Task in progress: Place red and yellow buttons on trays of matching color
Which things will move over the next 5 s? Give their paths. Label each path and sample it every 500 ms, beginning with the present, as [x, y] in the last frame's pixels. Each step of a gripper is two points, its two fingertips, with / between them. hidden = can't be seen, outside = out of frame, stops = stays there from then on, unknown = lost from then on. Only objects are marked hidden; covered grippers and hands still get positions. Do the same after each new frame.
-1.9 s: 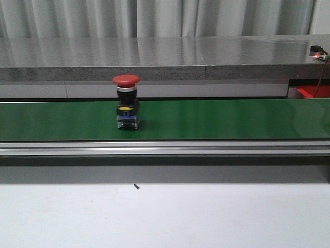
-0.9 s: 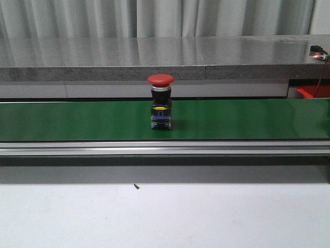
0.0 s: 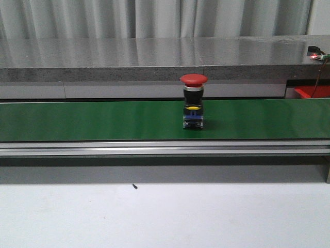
red push button: [194, 101] [213, 101] [232, 101] [250, 101] [269, 100] [276, 95] hidden hidden hidden hidden hidden
robot's right gripper: outside [328, 33]/outside [305, 56]/[324, 59] [260, 68]/[278, 67] [250, 87]/[267, 85] [259, 71]/[273, 70] outside outside outside outside outside

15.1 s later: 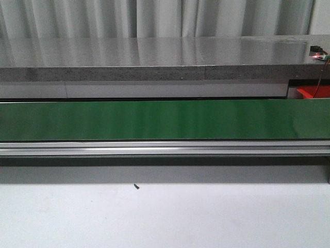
yellow push button: hidden hidden [5, 102] [17, 101] [37, 100] [57, 100] [77, 100] [96, 100] [114, 99] [133, 99] [152, 99]

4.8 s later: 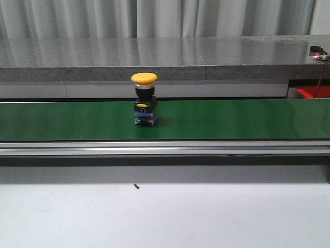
yellow push button: [145, 99] [163, 99] [182, 99] [202, 99] [222, 98] [242, 98] [262, 97] [279, 96] [284, 90] hidden hidden
yellow push button: hidden hidden hidden [2, 107] [9, 105] [21, 101] [36, 99] [55, 99] [72, 99] [90, 99] [108, 99]
robot's right gripper: outside outside outside outside outside outside [289, 71]/[323, 72] [260, 80]/[290, 80] [269, 74]/[287, 75] outside outside

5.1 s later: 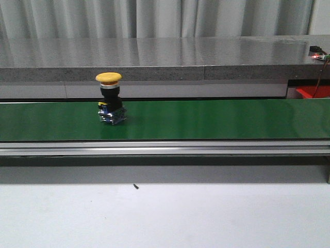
yellow push button: [111, 99] [130, 98] [148, 98] [166, 98] [186, 98] [206, 97] [227, 97] [245, 84] [255, 74] hidden hidden
robot's right gripper: outside outside outside outside outside [279, 70]/[299, 68] [223, 78]/[242, 77] [221, 85]/[235, 84] [288, 26]/[303, 29] outside outside

